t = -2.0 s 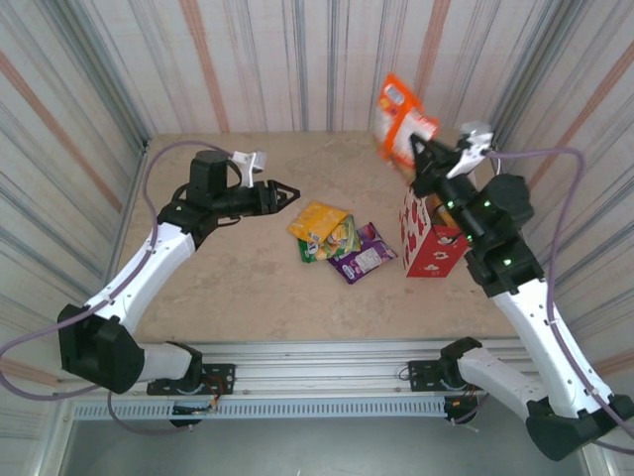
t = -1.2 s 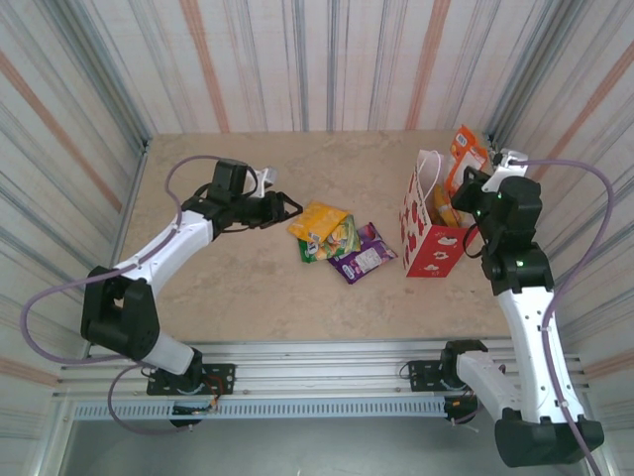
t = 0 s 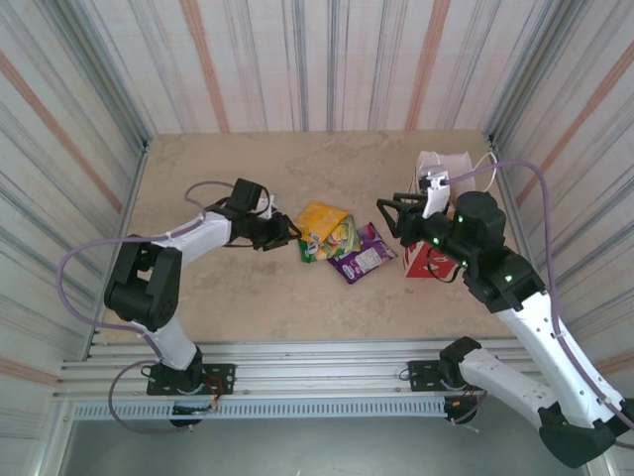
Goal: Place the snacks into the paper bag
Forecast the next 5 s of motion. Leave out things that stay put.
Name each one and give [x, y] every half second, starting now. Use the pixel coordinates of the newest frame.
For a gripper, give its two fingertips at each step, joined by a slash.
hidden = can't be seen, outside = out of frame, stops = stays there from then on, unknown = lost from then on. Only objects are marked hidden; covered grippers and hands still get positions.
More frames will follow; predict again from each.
yellow snack packet: [317, 222] [317, 222] [319, 222] [320, 221] [316, 226] [311, 230] [312, 246] [314, 262] [319, 265] [324, 253] [340, 217]
robot's left gripper: [288, 242]/[301, 235] [296, 234]/[304, 248] [309, 234]/[310, 250] [314, 236]/[314, 243] [311, 229]/[311, 230] [296, 212]/[296, 213] [292, 231]/[292, 232] [300, 251]/[300, 252] [305, 247]/[305, 248] [308, 235]/[308, 235] [300, 195]/[310, 228]
robot's right gripper: [380, 203]/[395, 198] [376, 209]/[392, 201] [379, 208]/[397, 200] [382, 208]/[399, 200] [380, 210]/[397, 201] [356, 224]/[369, 210] [338, 237]/[349, 216] [329, 249]/[337, 221] [323, 271]/[327, 243] [324, 251]/[325, 248] [339, 228]/[339, 228]

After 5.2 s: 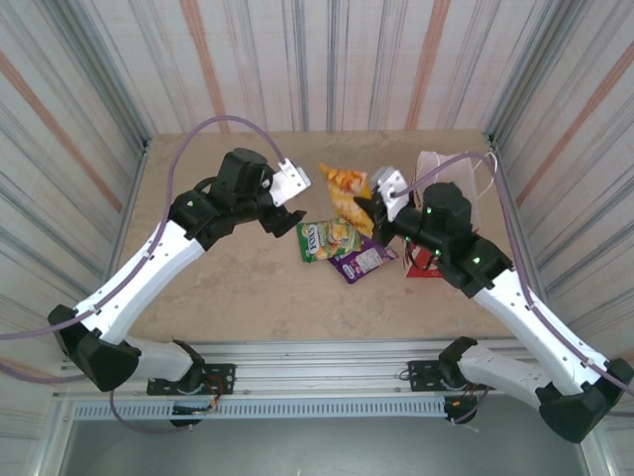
orange snack packet: hidden [449, 215] [449, 215] [449, 215] [447, 212] [447, 208] [448, 206] [447, 205] [445, 200] hidden hidden
yellow snack packet: [349, 197] [431, 109] [433, 152] [435, 194] [433, 205] hidden hidden hidden [432, 205] hidden hidden
green Fox's candy packet: [328, 238] [328, 238] [328, 238] [328, 238] [328, 238] [328, 238] [329, 238] [325, 234] [301, 219] [291, 222] [299, 227]
robot's left gripper: [283, 183]/[303, 213] [281, 201]/[308, 219] [286, 206]/[313, 221] [288, 212]/[314, 223] [267, 227]/[290, 222] [283, 248]/[297, 239] [302, 248]/[308, 244] [307, 245]/[307, 245] [294, 213]/[294, 213] [280, 223]/[280, 223] [288, 229]/[288, 229]
robot's right gripper: [356, 200]/[356, 200] [433, 115]/[433, 115] [465, 161]/[466, 161] [456, 175]/[472, 178] [423, 194]/[438, 192] [382, 222]/[396, 217] [378, 221]/[392, 215] [379, 220]/[393, 214] [365, 221]/[379, 213] [345, 224]/[358, 210] [328, 243]/[340, 220]

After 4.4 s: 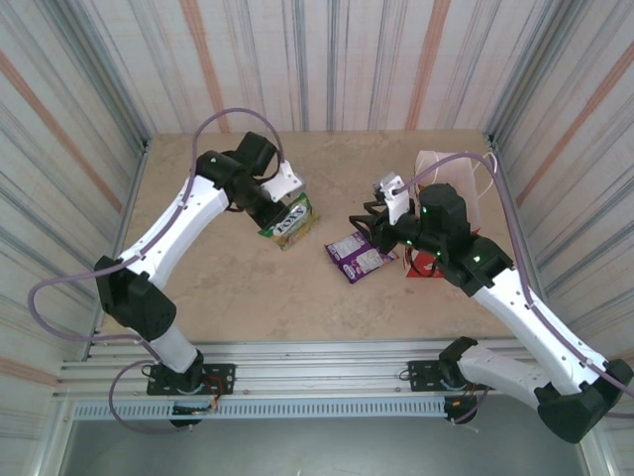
green Fox's candy packet: [289, 221] [298, 226] [306, 230] [315, 229] [326, 217] [413, 120] [440, 147] [454, 176] [444, 199] stops
robot's left gripper: [280, 220]/[280, 220] [287, 229]/[288, 229] [289, 226]/[289, 226] [293, 218]/[293, 219] [284, 183]/[302, 210] [263, 192]/[293, 205] [276, 200]/[304, 209] [284, 206]/[311, 211] [295, 221]/[317, 221] [312, 252]/[326, 245] [332, 266]/[340, 260]
robot's right gripper: [351, 220]/[364, 208] [330, 240]/[343, 218] [323, 249]/[332, 226] [321, 242]/[323, 234] [334, 225]/[336, 221] [413, 140]/[417, 139] [471, 159]/[475, 160] [453, 181]/[468, 184] [452, 185]/[472, 188] [423, 228]/[438, 227] [419, 233]/[434, 232]

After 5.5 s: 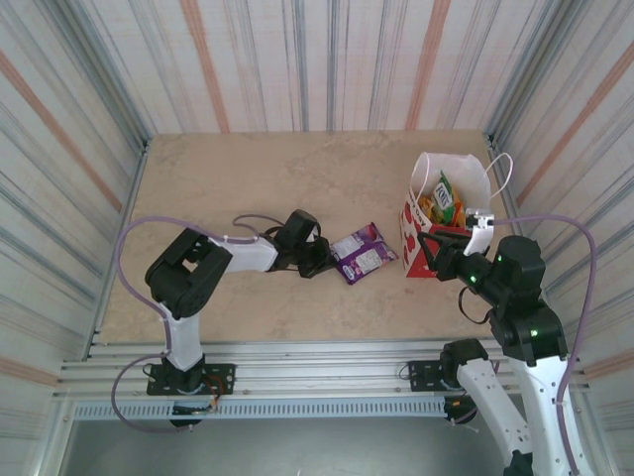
purple snack packet: [361, 254] [335, 249] [310, 243] [294, 239] [292, 237] [293, 231] [311, 215] [377, 151] [436, 134] [451, 181] [446, 208]
robot's left gripper: [337, 264]/[337, 264] [334, 238]/[335, 238] [300, 224]/[300, 224] [272, 218]/[272, 218] [272, 219]/[272, 219] [277, 219]/[277, 219] [276, 206]/[279, 214] [256, 199]/[284, 221] [272, 208]/[300, 222] [280, 209]/[307, 221] [318, 193]/[338, 206]
robot's right gripper: [419, 235]/[434, 234] [415, 227]/[430, 225] [392, 216]/[406, 209] [350, 228]/[363, 210] [313, 245]/[320, 222] [293, 240]/[297, 224] [295, 228]/[296, 226] [350, 170]/[353, 168] [466, 120]/[470, 121] [442, 155]/[458, 159] [490, 137]/[510, 147]

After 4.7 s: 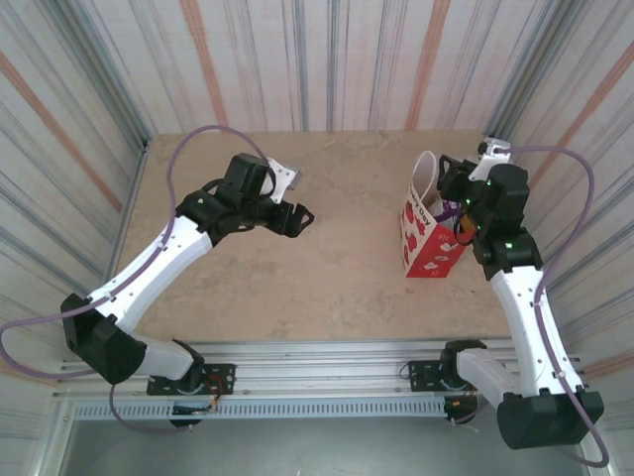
orange snack packet: [464, 218] [464, 216] [464, 215] [464, 214] [464, 214] [464, 214] [464, 214] [420, 199] [372, 194] [361, 199] [352, 202]
yellow snack packet: hidden hidden hidden hidden hidden hidden hidden [378, 198] [329, 192] [317, 199] [308, 204]
green Fox's candy packet: hidden hidden [454, 203] [454, 203] [454, 203] [454, 203] [454, 203] [411, 197] [363, 192] [351, 197] [341, 200]
purple snack packet: [447, 209] [446, 208] [445, 207] [445, 206] [445, 206] [445, 206] [445, 206] [399, 199] [352, 193] [339, 199] [329, 203]
red and white paper bag: [441, 216] [441, 216] [441, 216] [441, 216] [441, 216] [441, 216] [442, 215] [401, 206] [352, 201] [340, 206] [330, 210]
robot's left gripper: [286, 207]/[312, 219] [352, 180]/[370, 194] [412, 174]/[425, 185] [431, 170]/[438, 176] [435, 174]/[435, 174] [434, 174]/[434, 174] [429, 172]/[429, 172] [383, 161]/[383, 162] [308, 154]/[308, 154] [274, 168]/[292, 176] [192, 198]/[229, 198]
robot's right gripper: [443, 158]/[462, 163] [512, 135]/[529, 148] [521, 149]/[532, 166] [517, 156]/[525, 172] [511, 155]/[517, 169] [501, 154]/[504, 163] [499, 157]/[499, 157] [456, 142]/[456, 142] [391, 142]/[391, 143] [372, 148]/[385, 152] [426, 185]/[455, 196]

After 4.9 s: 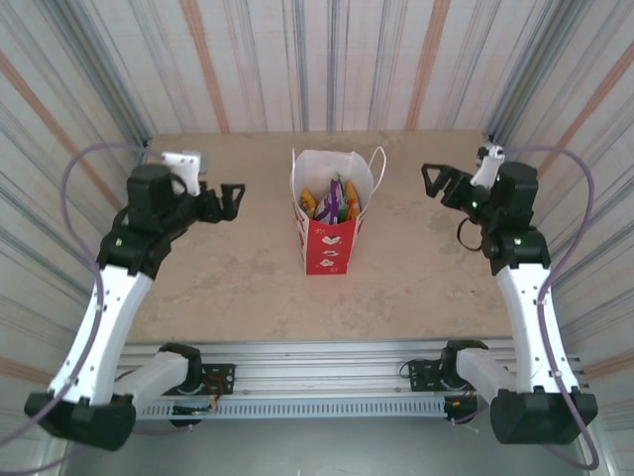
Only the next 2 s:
robot's left gripper: [207, 185]/[243, 188] [175, 235]/[211, 231] [181, 235]/[214, 231] [187, 222]/[220, 219] [187, 224]/[220, 221]
robot's right gripper: [424, 168]/[453, 178] [427, 230]/[458, 239] [425, 224]/[456, 229] [421, 214]/[452, 217] [421, 216]/[452, 219]

